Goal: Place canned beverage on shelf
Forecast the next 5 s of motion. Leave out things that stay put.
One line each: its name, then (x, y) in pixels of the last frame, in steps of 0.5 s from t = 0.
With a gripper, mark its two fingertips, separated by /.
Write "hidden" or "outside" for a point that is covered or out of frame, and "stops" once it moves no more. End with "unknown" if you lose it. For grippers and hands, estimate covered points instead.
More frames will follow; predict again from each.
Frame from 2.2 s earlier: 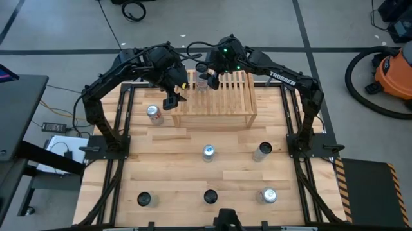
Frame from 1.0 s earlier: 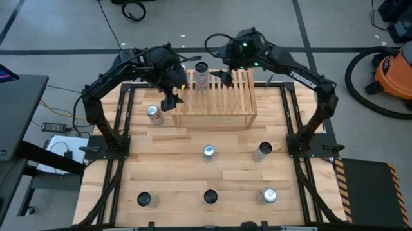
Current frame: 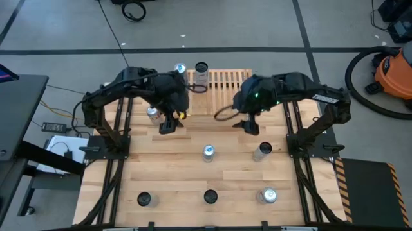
robot's left gripper: (184, 113)/(183, 127) (182, 118)/(179, 133) (167, 110)/(168, 124) (165, 113)/(168, 124) (167, 112)/(171, 123) (167, 111)/(170, 123) (167, 111)/(170, 122) (167, 107)/(171, 119) (157, 103)/(162, 118) (148, 95)/(155, 108) (148, 104)/(155, 115)
robot's right gripper: (233, 128)/(232, 110) (234, 139)/(235, 120) (237, 151)/(239, 130) (236, 155)/(238, 134) (231, 161)/(231, 140) (226, 163)/(224, 140) (221, 162)/(219, 139) (219, 161)/(217, 137) (219, 161)/(217, 137) (219, 161)/(217, 137) (217, 157)/(215, 133)

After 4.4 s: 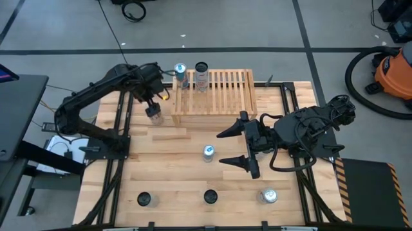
robot's left gripper: (150, 96)/(157, 109) (147, 102)/(155, 113) (149, 106)/(157, 117) (152, 107)/(159, 118) (151, 109)/(158, 120) (151, 109)/(157, 119) (150, 112)/(155, 121) stops
robot's right gripper: (219, 161)/(217, 137) (217, 158)/(215, 134) (217, 156)/(214, 132) (217, 157)/(214, 131) (216, 156)/(213, 130) (216, 156)/(213, 130) (215, 153)/(212, 127) (214, 149)/(212, 123) (212, 145)/(213, 118) (212, 141)/(214, 114) (212, 132)/(217, 108)

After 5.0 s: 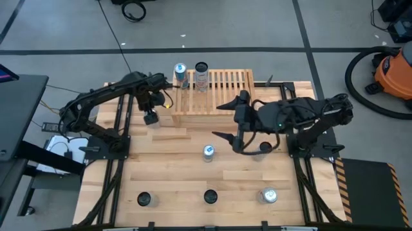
silver and red soda can: (151, 119) (156, 127) (161, 135) (169, 138) (178, 139) (185, 142) stops
robot's left gripper: (149, 112)/(152, 122) (149, 119)/(152, 130) (155, 127)/(156, 140) (166, 130)/(165, 144) (178, 133)/(176, 147) (181, 133)/(179, 148) stops
robot's right gripper: (212, 132)/(217, 108) (209, 141)/(211, 118) (198, 152)/(199, 130) (195, 147)/(198, 126) (191, 147)/(193, 127) (185, 152)/(184, 133) (184, 153)/(183, 135) stops

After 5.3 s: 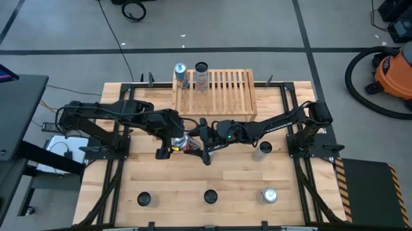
silver and red soda can: (187, 143) (187, 144) (188, 144) (187, 141) (192, 143) (200, 135) (204, 118) (212, 101) (222, 84) (226, 77) (225, 77)
robot's left gripper: (183, 133)/(181, 149) (184, 134)/(182, 149) (184, 134)/(182, 150) (185, 132)/(183, 151) (188, 132)/(184, 151) (193, 128)/(190, 147) (187, 123)/(185, 143) (182, 124)/(181, 143) (181, 124)/(181, 143) (181, 124)/(181, 142) (175, 111)/(178, 128)
robot's right gripper: (183, 151)/(184, 136) (184, 151)/(184, 137) (184, 150)/(184, 136) (183, 147)/(184, 133) (187, 148)/(190, 134) (195, 138)/(198, 123) (199, 126)/(203, 112) (212, 96)/(219, 82) (222, 82)/(228, 71) (218, 79)/(224, 69) (216, 76)/(222, 67)

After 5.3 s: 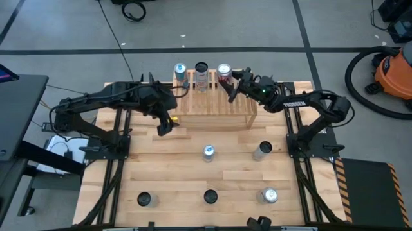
robot's left gripper: (176, 108)/(179, 125) (176, 108)/(179, 125) (176, 109)/(179, 125) (176, 108)/(179, 125) (176, 108)/(179, 125) (176, 108)/(179, 125) (176, 108)/(179, 125) (171, 111)/(175, 127) (159, 107)/(162, 124) (151, 105)/(153, 122) (152, 111)/(156, 127)
robot's right gripper: (220, 79)/(226, 70) (219, 79)/(225, 70) (217, 78)/(223, 70) (216, 81)/(223, 71) (216, 81)/(222, 70) (217, 80)/(222, 68) (219, 76)/(224, 64) (228, 71)/(233, 56) (241, 79)/(243, 60) (252, 87)/(249, 68) (263, 101)/(259, 84)

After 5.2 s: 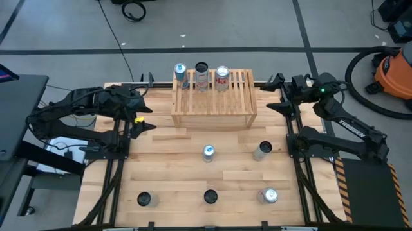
robot's right gripper: (266, 104)/(259, 88) (270, 114)/(260, 100) (274, 120)/(262, 105) (282, 129)/(270, 114) (282, 112)/(283, 96) (282, 104)/(287, 92) (284, 98)/(293, 87) (286, 94)/(296, 81) (291, 106)/(294, 88) (294, 116)/(291, 98) (294, 119)/(289, 102)

